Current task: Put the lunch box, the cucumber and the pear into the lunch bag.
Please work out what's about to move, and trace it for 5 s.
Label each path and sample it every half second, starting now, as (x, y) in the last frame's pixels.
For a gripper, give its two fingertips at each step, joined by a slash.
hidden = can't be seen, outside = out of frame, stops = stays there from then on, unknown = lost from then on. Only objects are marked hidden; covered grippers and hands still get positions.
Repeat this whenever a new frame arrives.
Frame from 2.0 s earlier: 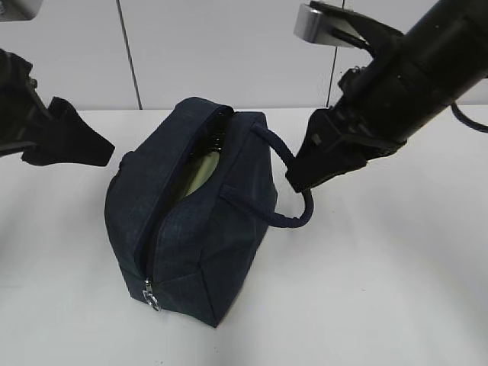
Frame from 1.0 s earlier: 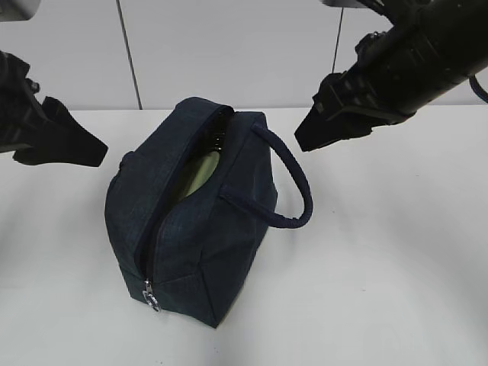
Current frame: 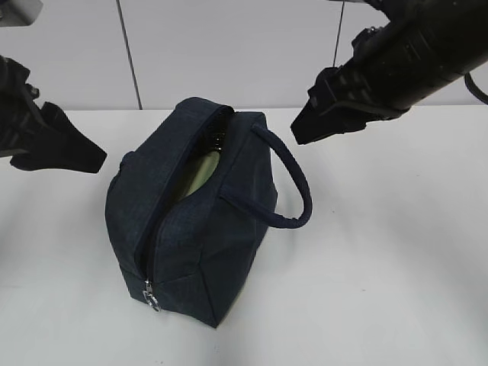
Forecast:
robot's left gripper: (85, 157)/(100, 162) (64, 138)/(81, 144) (68, 175)/(85, 185) (71, 173)/(87, 183) stops
robot's right gripper: (296, 134)/(318, 126) (323, 122)/(348, 113) (310, 209)/(334, 194) (280, 262)/(303, 240) (211, 348)/(233, 312) (161, 347)/(184, 313) (146, 351)/(169, 319) (133, 337)/(154, 311) (157, 312)/(157, 312) (146, 313)/(146, 313) (155, 319)/(155, 319)

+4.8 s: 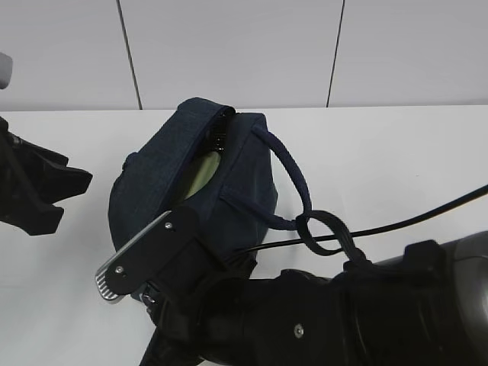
robot's left gripper: (71, 172)/(87, 182) (71, 171)/(87, 181) (72, 172)/(88, 182) (78, 187)/(93, 197) (95, 230)/(108, 242) (99, 228)/(110, 239) (125, 228)/(132, 235) (136, 234)/(137, 234) (137, 233)/(137, 233) (137, 230)/(138, 230) (136, 234)/(136, 234)
robot's right gripper: (154, 319)/(154, 319) (159, 302)/(159, 302) (127, 258)/(127, 258) (136, 212)/(136, 212) (137, 208)/(137, 208) (130, 206)/(130, 206) (127, 209)/(127, 209) (130, 175)/(130, 175) (175, 105)/(175, 105) (230, 63)/(230, 63) (247, 85)/(247, 85)

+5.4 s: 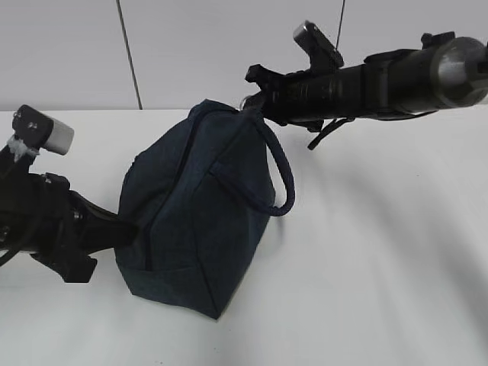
robot's left gripper: (135, 234)/(135, 234) (134, 233)/(134, 233) (121, 221)/(135, 232) (79, 247)/(98, 260) outside/(23, 231) outside outside outside stops
robot's right gripper: (249, 106)/(249, 106) (254, 133)/(254, 133) (248, 111)/(272, 126) (273, 100)/(302, 103) (353, 155)/(388, 152) (471, 236)/outside outside outside stops

